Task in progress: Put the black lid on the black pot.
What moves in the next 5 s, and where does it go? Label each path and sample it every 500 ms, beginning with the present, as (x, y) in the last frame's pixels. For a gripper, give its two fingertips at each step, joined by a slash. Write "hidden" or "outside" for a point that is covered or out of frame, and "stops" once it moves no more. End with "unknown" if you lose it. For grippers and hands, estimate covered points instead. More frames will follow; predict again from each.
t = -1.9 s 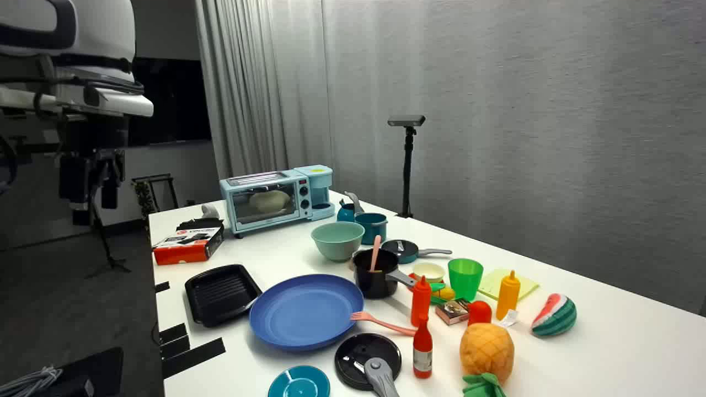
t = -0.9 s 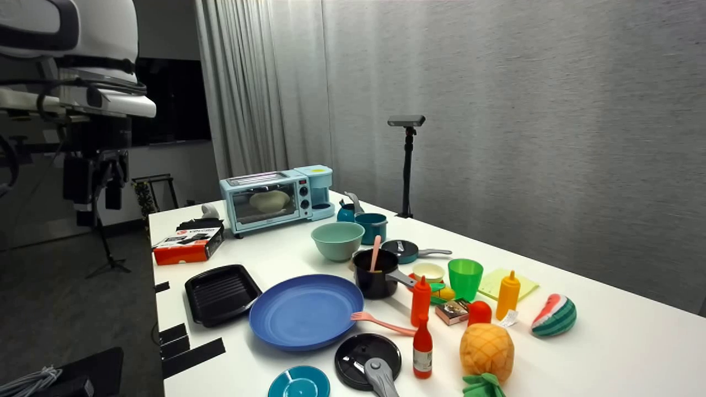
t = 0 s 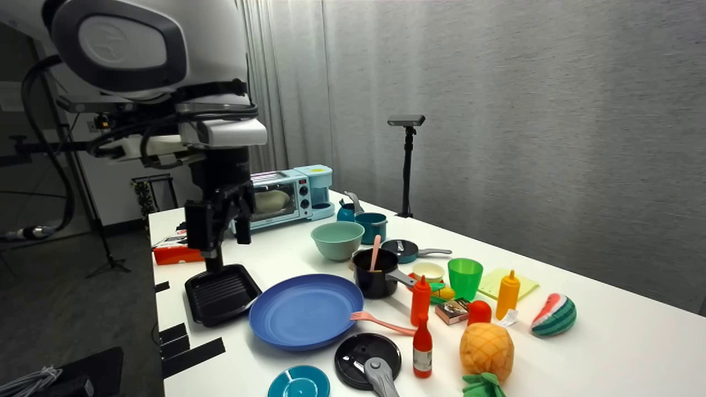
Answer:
gripper: (217, 270)/(243, 245) (244, 272)/(266, 247) (257, 276)/(277, 251) (326, 313)/(335, 285) (385, 301)/(385, 274) (386, 319)/(388, 292) (383, 326)/(388, 300) (364, 339)/(385, 317) (341, 374)/(385, 353) outside/(409, 387) (364, 386)/(417, 364)

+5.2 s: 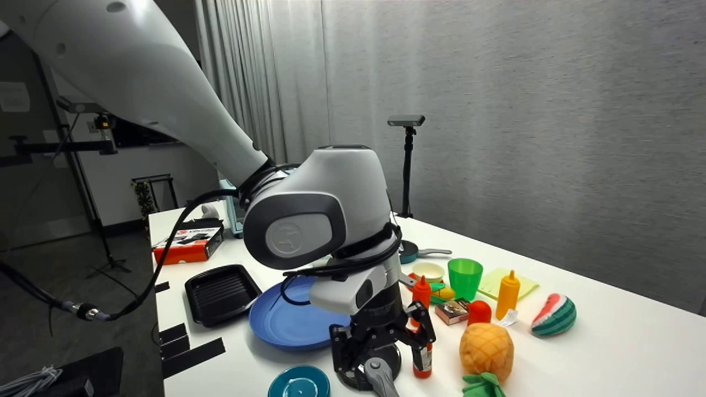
black lid with gray handle: (370, 365) (370, 365) (370, 365) (370, 365) (370, 365) (372, 365) (376, 362) (362, 346) (355, 364) (374, 321) (398, 269)
red ketchup bottle with label: (422, 350) (422, 350) (422, 350) (428, 340) (438, 342) stops
gripper: (362, 385)/(415, 368) outside/(415, 384) outside/(416, 382) (369, 377)/(417, 360) outside/(413, 390) outside/(417, 395) (382, 394)/(407, 384) (372, 368)/(386, 361) (369, 386)/(384, 379) (395, 380)/(412, 371) (430, 286)/(446, 275)

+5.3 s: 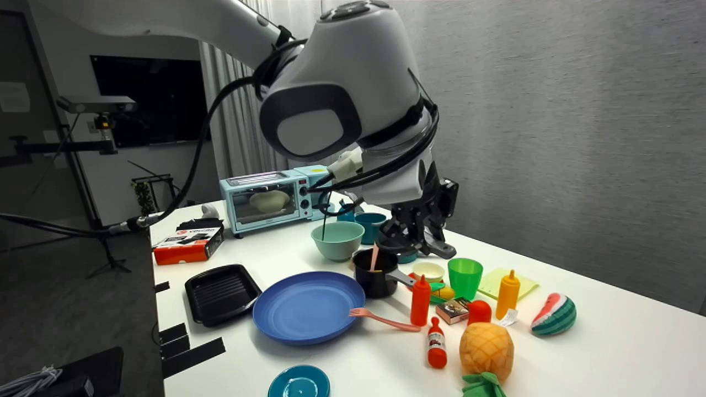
black lid with gray handle: (410, 241) (398, 248) (386, 254) (379, 258) stops
gripper: (426, 255)/(439, 244) (406, 251)/(416, 243) (395, 250)/(402, 242) (398, 274)/(404, 266) (411, 270)/(416, 262) (405, 272)/(410, 265) (401, 268)/(406, 261) (402, 271)/(408, 264) (399, 272)/(411, 255) (395, 258)/(407, 241) (386, 216)/(392, 204)

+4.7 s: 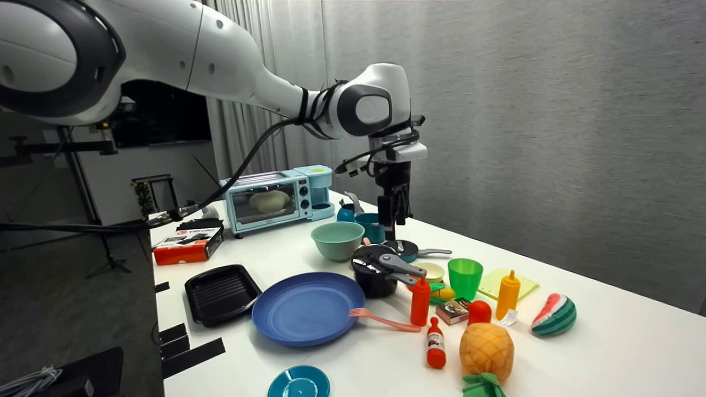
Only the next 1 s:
gripper: (392, 241)/(402, 227) (371, 196)/(373, 186) (335, 179)/(326, 173)

